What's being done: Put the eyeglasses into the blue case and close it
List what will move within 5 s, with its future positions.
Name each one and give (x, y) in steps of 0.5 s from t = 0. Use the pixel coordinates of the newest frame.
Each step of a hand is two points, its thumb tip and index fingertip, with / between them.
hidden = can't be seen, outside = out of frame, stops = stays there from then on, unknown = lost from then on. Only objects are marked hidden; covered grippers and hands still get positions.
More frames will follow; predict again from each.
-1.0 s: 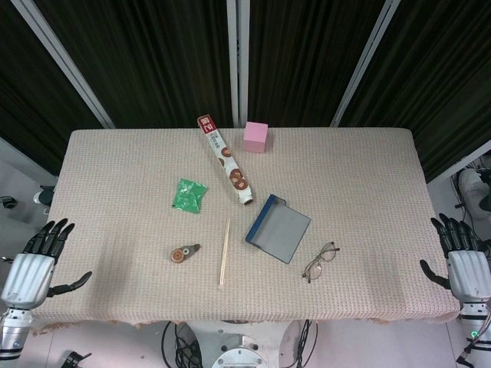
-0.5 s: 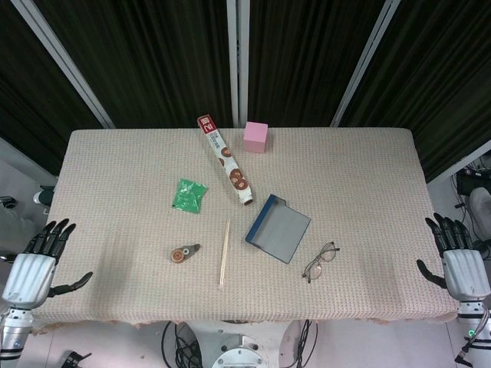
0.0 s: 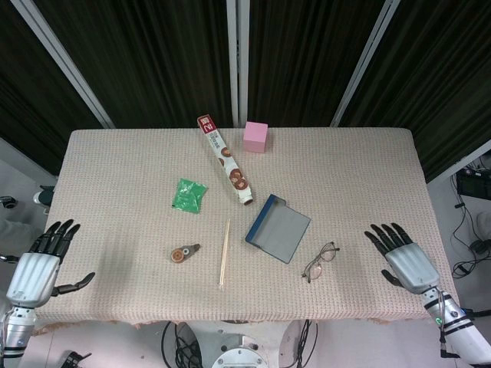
wire-frame eyeglasses: (321, 262) (321, 262) (321, 262) (321, 262) (321, 262) (321, 261) (311, 251) (282, 232) (271, 228) stops
left robot hand: (94, 273)/(79, 225) (95, 274)/(81, 226) (91, 275)/(76, 227) (88, 275)/(72, 227) (85, 275)/(68, 227) (83, 275)/(66, 227) (81, 276)/(65, 228) (78, 277)/(61, 228) (73, 276)/(55, 229) stops
right robot hand: (383, 271)/(365, 232) (336, 264)/(315, 243) (322, 260)/(310, 248) (318, 259)/(309, 249) (317, 257)/(309, 249) (315, 255)/(308, 249) (308, 246)/(302, 239) (280, 228)/(275, 221) (270, 224)/(264, 217) (272, 226)/(260, 215) (292, 238)/(270, 215)

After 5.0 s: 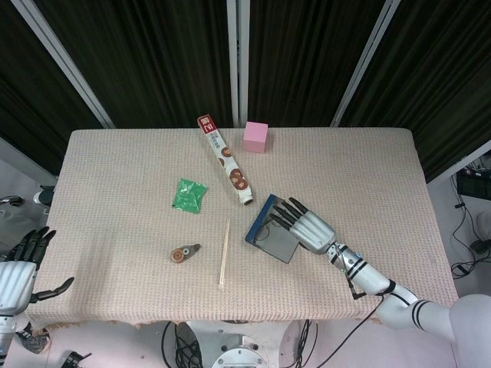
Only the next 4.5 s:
wire-frame eyeglasses: (269, 225) (269, 225) (263, 222) (255, 213) (256, 213) (281, 225) (312, 237) (308, 237) hidden hidden
blue glasses case: (277, 228) (277, 228) (271, 226) (261, 216) (260, 214) (283, 223) (311, 236) (305, 236) (300, 234) (298, 233)
right robot hand: (292, 238)/(270, 215) (295, 241)/(275, 221) (285, 241)/(264, 219) (273, 234)/(258, 218) (270, 231)/(259, 220) (293, 235)/(286, 226) (318, 244)/(306, 226) (306, 242)/(287, 211) (299, 240)/(280, 213) (296, 240)/(277, 217)

